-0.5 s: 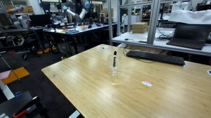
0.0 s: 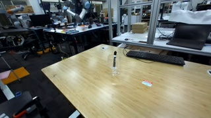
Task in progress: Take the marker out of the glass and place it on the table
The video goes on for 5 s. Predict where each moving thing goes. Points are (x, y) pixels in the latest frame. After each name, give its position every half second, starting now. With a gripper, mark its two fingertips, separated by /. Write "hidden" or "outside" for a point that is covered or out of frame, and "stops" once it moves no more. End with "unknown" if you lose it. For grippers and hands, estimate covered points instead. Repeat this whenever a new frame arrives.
gripper: outside/(66, 0) outside/(66, 0) (79, 2)/(66, 2) (93, 14)/(79, 16) (114, 30)/(100, 32) (114, 30)/(101, 32) (116, 43)/(103, 42) (119, 50)/(110, 48) (117, 54)/(115, 53) (119, 54)/(116, 53) (120, 57)/(114, 55)

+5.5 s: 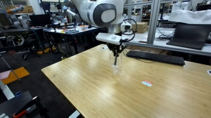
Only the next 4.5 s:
black and white marker: (116, 58) (116, 53) (117, 50) (118, 49) (119, 55) (120, 67) (121, 78) (122, 81) (123, 82) (123, 83)
gripper: (118, 56)/(115, 56) (117, 54)/(115, 54) (119, 43)/(116, 43) (123, 36)/(120, 36) (122, 65)/(119, 64) (124, 76)/(121, 74) (124, 77)/(122, 76) (127, 79)/(121, 76) (137, 65)/(125, 61) unknown

